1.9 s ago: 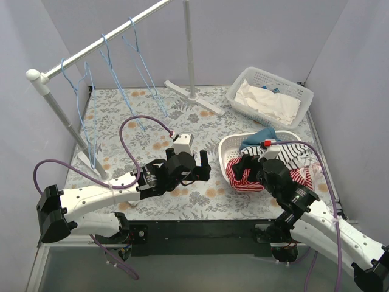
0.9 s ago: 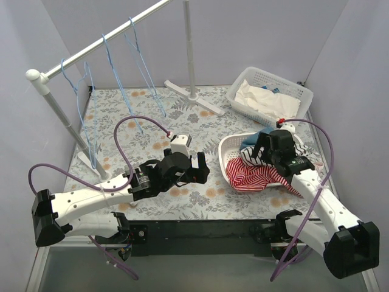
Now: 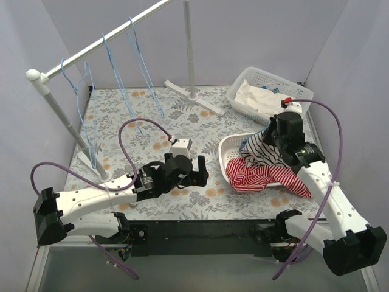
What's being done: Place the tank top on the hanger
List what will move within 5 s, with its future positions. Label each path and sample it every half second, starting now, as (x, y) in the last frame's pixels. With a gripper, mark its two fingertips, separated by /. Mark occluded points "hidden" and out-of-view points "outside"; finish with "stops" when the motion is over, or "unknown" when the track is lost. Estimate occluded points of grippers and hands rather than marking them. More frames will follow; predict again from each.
black-and-white striped tank top: (267, 150) (255, 118) (252, 114) (233, 112) (209, 140) (199, 170) (200, 176) (201, 179) (200, 181) (199, 174) (198, 174)
robot's left gripper: (185, 171)/(208, 174) (200, 179)/(221, 182) (224, 173)/(244, 177) (240, 173)/(259, 178) (213, 178)/(230, 185) (186, 183)/(203, 189) (172, 182)/(193, 179) (178, 179)/(197, 176) (187, 180)/(189, 180) (186, 171)/(187, 170) (184, 159)/(186, 158)
robot's right gripper: (265, 132)/(265, 132) (279, 79)/(279, 79) (266, 59)/(266, 59) (252, 63)/(252, 63) (217, 92)/(217, 92) (200, 173)/(200, 173) (199, 211)/(205, 205) (208, 165)/(219, 161) (200, 160)/(208, 157) (208, 131)/(208, 131) (212, 122)/(212, 122)

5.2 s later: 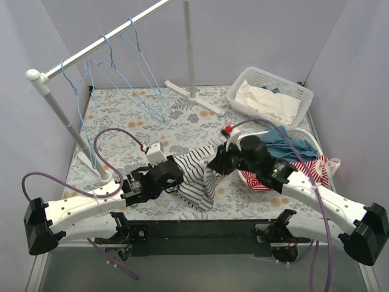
black-and-white striped tank top: (197, 176) (196, 180) (194, 181) (194, 182) (190, 181) (189, 182) (190, 175) (205, 132) (197, 135) (197, 170) (194, 173)
robot's left gripper: (172, 174)/(182, 171) (184, 181)/(194, 180) (198, 195)/(208, 196) (184, 185)/(186, 185) (155, 182)/(157, 182) (152, 180)/(154, 180) (157, 172)/(159, 172) (154, 132)/(156, 132) (160, 120)/(162, 120) (178, 177)/(185, 178) (187, 173)/(200, 178)
robot's right gripper: (207, 164)/(208, 164) (213, 181)/(224, 175) (220, 172)/(232, 168) (207, 154)/(219, 151) (205, 150)/(212, 148) (201, 158)/(209, 156) (214, 139)/(214, 139) (240, 72)/(240, 72) (234, 90)/(234, 90) (231, 152)/(231, 152) (227, 152)/(233, 151)

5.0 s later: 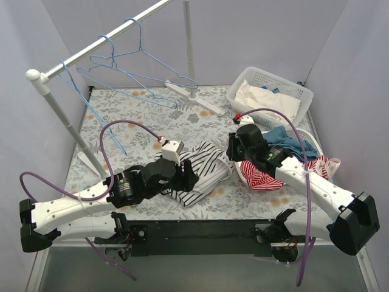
blue wire hanger: (143, 64) (143, 64) (143, 64) (143, 65) (143, 65) (147, 54) (162, 55) (182, 78) (186, 129) (180, 159) (174, 179)
robot's left gripper: (185, 174)/(198, 177) (197, 144)/(211, 151) (181, 71)/(198, 67) (155, 66)/(170, 59) (156, 69)/(167, 62) (165, 60)/(166, 59) (177, 65)/(179, 65) (195, 88)/(197, 88) (195, 138)/(196, 138) (187, 169)/(187, 169) (180, 188)/(181, 189)
robot's right gripper: (227, 152)/(232, 151) (225, 150)/(233, 148) (223, 149)/(231, 147) (219, 153)/(227, 150) (219, 154)/(226, 151) (219, 154)/(227, 151) (219, 154)/(227, 150) (223, 152)/(231, 148) (224, 166)/(232, 162) (224, 168)/(231, 165) (224, 163)/(227, 161)

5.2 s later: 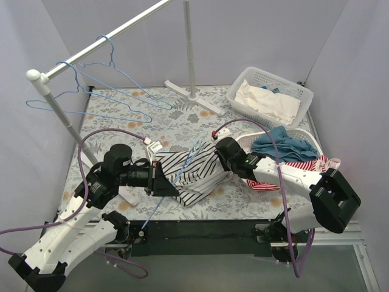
blue wire hanger: (173, 186) (179, 187) (181, 186) (185, 183) (190, 179) (195, 175) (199, 171) (202, 169) (207, 168) (214, 166) (218, 165)
robot's left gripper: (179, 193)/(180, 193) (180, 201)/(180, 201) (183, 199)/(184, 199) (186, 198)/(186, 198) (192, 192)/(192, 192) (196, 187)/(196, 187) (202, 184)/(202, 184) (207, 181)/(207, 181) (210, 176)/(209, 176) (195, 168)/(198, 167) (177, 182)/(180, 181)
robot's right gripper: (226, 160)/(226, 160) (223, 149)/(223, 149) (224, 148)/(224, 148) (222, 146)/(222, 146) (222, 144)/(222, 144) (220, 144)/(220, 144) (219, 149)/(228, 143) (202, 155)/(210, 146) (208, 147)/(208, 147) (210, 146)/(210, 146) (211, 147)/(211, 146)

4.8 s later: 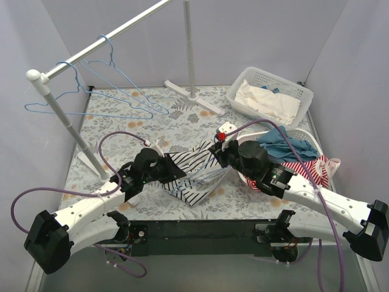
black-and-white striped tank top: (194, 173) (195, 173) (195, 173) (195, 172) (195, 171) (194, 169) (194, 164) (197, 145) (199, 152) (201, 157) (202, 159)
blue wire hanger: (217, 165) (219, 164) (222, 163) (223, 160) (225, 156) (225, 150) (224, 138) (217, 107) (207, 127) (204, 138) (204, 140)
robot's left gripper: (184, 175)/(186, 174) (175, 182)/(181, 181) (179, 179)/(181, 179) (177, 176)/(178, 176) (176, 174)/(177, 174) (182, 160)/(183, 160) (182, 143)/(194, 143) (177, 102)/(186, 108) (174, 94)/(185, 101) (192, 134)/(198, 140) (199, 152)/(202, 156)
robot's right gripper: (211, 147)/(211, 146) (211, 146)/(212, 146) (215, 145)/(215, 145) (222, 139)/(222, 139) (223, 136)/(223, 136) (216, 134)/(217, 134) (215, 117)/(215, 117) (206, 75)/(207, 75) (203, 96)/(203, 96) (202, 115)/(202, 115) (199, 119)/(199, 119)

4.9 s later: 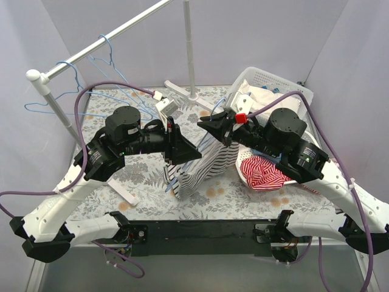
black-and-white striped tank top: (202, 159) (201, 160) (202, 157) (203, 142) (195, 126) (192, 116) (196, 114) (195, 109) (191, 105) (188, 105) (188, 106)
blue wire hanger: (204, 141) (204, 140) (207, 130) (205, 113) (195, 75) (191, 60) (199, 55) (190, 46) (180, 40) (176, 44) (175, 46)
robot's left gripper: (198, 150)/(202, 154) (204, 157)/(204, 157) (208, 144)/(208, 145) (207, 128)/(208, 128) (204, 87)/(205, 86) (206, 65)/(207, 64) (219, 60)/(220, 58) (207, 45)/(208, 43) (193, 41)/(194, 39) (191, 48)/(192, 47) (192, 63)/(201, 51)
robot's right gripper: (199, 119)/(199, 119) (198, 117)/(198, 117) (197, 119)/(209, 103) (222, 112)/(243, 101) (226, 125)/(245, 120) (211, 148)/(228, 142) (209, 158)/(225, 153) (208, 163)/(223, 157) stops

